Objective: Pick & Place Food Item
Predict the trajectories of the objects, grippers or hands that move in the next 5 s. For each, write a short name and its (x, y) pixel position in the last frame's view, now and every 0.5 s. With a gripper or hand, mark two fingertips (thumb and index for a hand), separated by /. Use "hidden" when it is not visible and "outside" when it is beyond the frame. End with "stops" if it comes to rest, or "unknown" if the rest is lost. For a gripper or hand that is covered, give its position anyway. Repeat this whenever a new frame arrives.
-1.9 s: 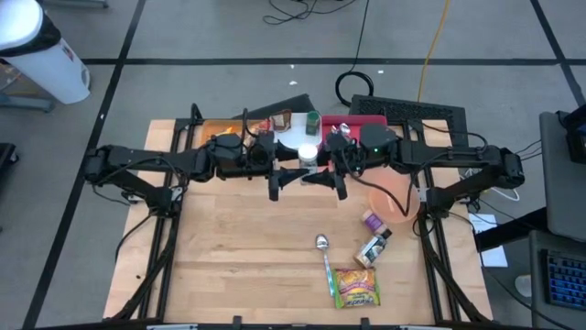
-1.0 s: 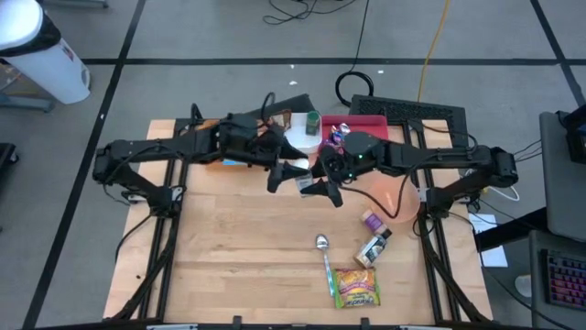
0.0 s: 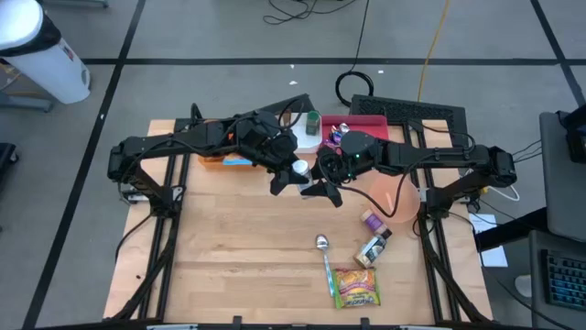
white-capped spice jar: (303, 179) (299, 164) (298, 139) (295, 126) (291, 125) (287, 125) (283, 126) (281, 127) stops
robot's left gripper: (307, 169)/(308, 180) (303, 154)/(303, 166) (295, 132)/(297, 143) (292, 118)/(296, 129) (293, 115)/(300, 123) (286, 116)/(294, 124) (277, 123)/(286, 128) stops
robot's right gripper: (301, 194)/(300, 184) (303, 194)/(301, 177) (312, 169)/(311, 151) (322, 167)/(323, 149) (328, 167)/(330, 148) (330, 177)/(333, 160) (333, 178)/(338, 163) stops

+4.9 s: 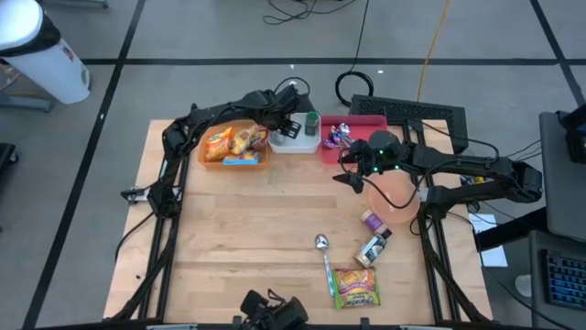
robot's left gripper: (274, 124)/(285, 129) (275, 124)/(286, 129) (271, 115)/(283, 120) (309, 99)/(319, 102) (290, 69)/(296, 80) (250, 126)/(252, 143) (248, 157)/(242, 178) (267, 165)/(258, 182) (280, 176)/(273, 185) (322, 210)/(320, 218) (331, 222)/(333, 230)
robot's right gripper: (333, 177)/(338, 162) (333, 178)/(338, 163) (333, 178)/(338, 163) (336, 192)/(335, 177) (348, 177)/(345, 159) (351, 164)/(347, 151) (343, 166)/(342, 153) (343, 183)/(341, 169) (350, 214)/(343, 197) (356, 251)/(348, 230) (380, 264)/(367, 243)

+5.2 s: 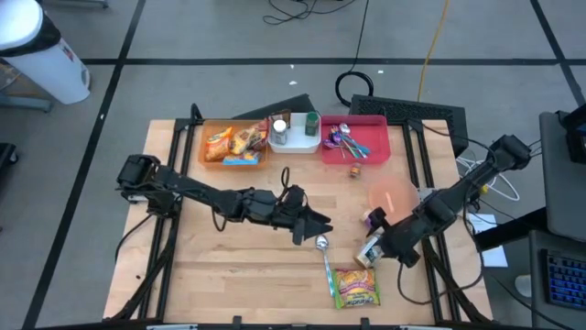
brown spice jar with black cap: (373, 248) (373, 248) (371, 248) (367, 246) (360, 241) (352, 236) (351, 235) (350, 232) (349, 227) (348, 223) (345, 215)
robot's left gripper: (331, 221)/(333, 229) (331, 222)/(333, 229) (331, 222)/(333, 229) (331, 223)/(333, 231) (333, 218)/(331, 223) (330, 191)/(335, 203) (328, 172)/(335, 186) (330, 173)/(337, 184) (345, 189)/(354, 208) (344, 200)/(356, 217) (336, 205)/(350, 218)
robot's right gripper: (382, 257)/(368, 237) (385, 254)/(369, 238) (379, 253)/(365, 238) (375, 254)/(365, 240) (356, 251)/(349, 233) (357, 249)/(348, 233) (357, 248)/(348, 232) (357, 248)/(348, 232) (357, 248)/(348, 232) (353, 239)/(345, 223) (348, 228)/(342, 212)

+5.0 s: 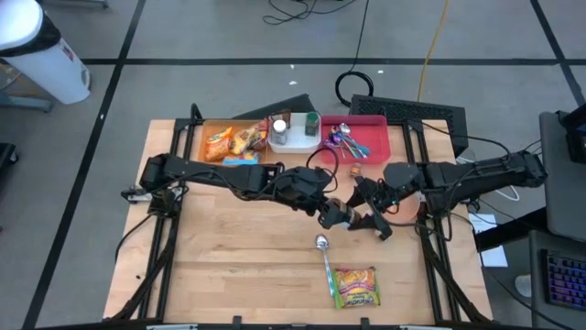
brown spice jar with black cap: (345, 215) (343, 209) (342, 203) (340, 197) (341, 199) (340, 199) (334, 196) (327, 192) (287, 148) (274, 120) (280, 109)
robot's left gripper: (336, 205)/(350, 218) (335, 202)/(350, 213) (330, 201)/(347, 209) (327, 194)/(345, 203) (325, 189)/(344, 198) (332, 198)/(345, 205) (332, 195)/(344, 202) (319, 188)/(331, 197) (279, 145)/(292, 153) (266, 116)/(278, 126) (271, 100)/(281, 114)
robot's right gripper: (348, 228)/(342, 212) (347, 221)/(342, 205) (344, 214)/(341, 198) (342, 209)/(340, 192) (342, 209)/(340, 192) (343, 211)/(342, 194) (343, 211)/(341, 191) (348, 206)/(347, 185) (354, 196)/(354, 177) (348, 199)/(349, 181) (331, 195)/(335, 179)

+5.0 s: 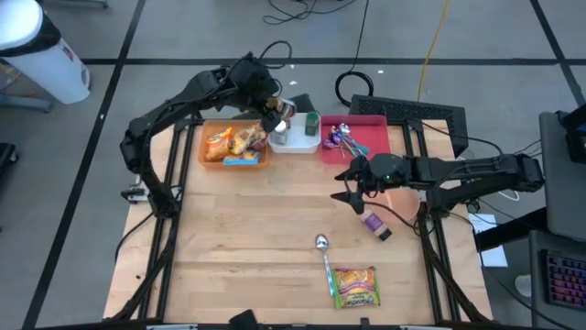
brown spice jar with black cap: (280, 109) (288, 114) (293, 119) (294, 122) stops
human hand: outside (269, 324)/(260, 313) (273, 321)/(264, 310) (275, 313)/(266, 303) (275, 307)/(266, 297) (277, 303)/(269, 293) (278, 301)/(270, 291) (278, 300)/(270, 290) (282, 304)/(273, 293) outside outside
robot's left gripper: (271, 100)/(281, 114) (285, 104)/(291, 118) (289, 113)/(295, 127) (291, 115)/(297, 128) (288, 116)/(294, 129) (291, 116)/(297, 129) (291, 114)/(296, 128) (291, 113)/(297, 129) (297, 105)/(304, 122) (292, 71)/(302, 88) (242, 85)/(248, 102)

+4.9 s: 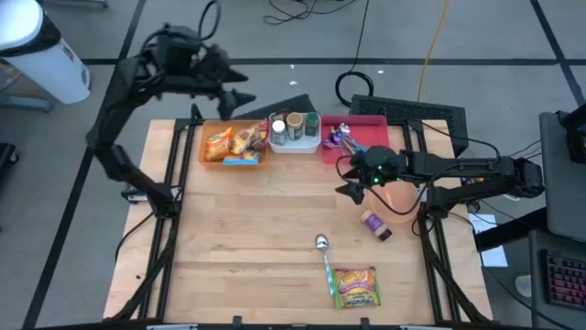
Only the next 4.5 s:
ramen noodle packet: (356, 288) (356, 288) (356, 288) (356, 288) (356, 288) (356, 288) (357, 288) (358, 288) (355, 284) (342, 272)
robot's left gripper: (249, 78)/(257, 95) (245, 125)/(248, 136) (282, 179)/(281, 188) (302, 204)/(301, 214) (301, 213)/(300, 220) (301, 214)/(300, 222) (301, 212)/(301, 220) (302, 206)/(302, 214) stops
robot's right gripper: (336, 189)/(342, 177) (331, 186)/(338, 175) (333, 201)/(336, 189) (344, 248)/(342, 232) (370, 283)/(369, 264) (377, 285)/(380, 269) (370, 275)/(374, 261) (369, 269)/(370, 262) (361, 266)/(361, 266) (348, 251)/(348, 251)

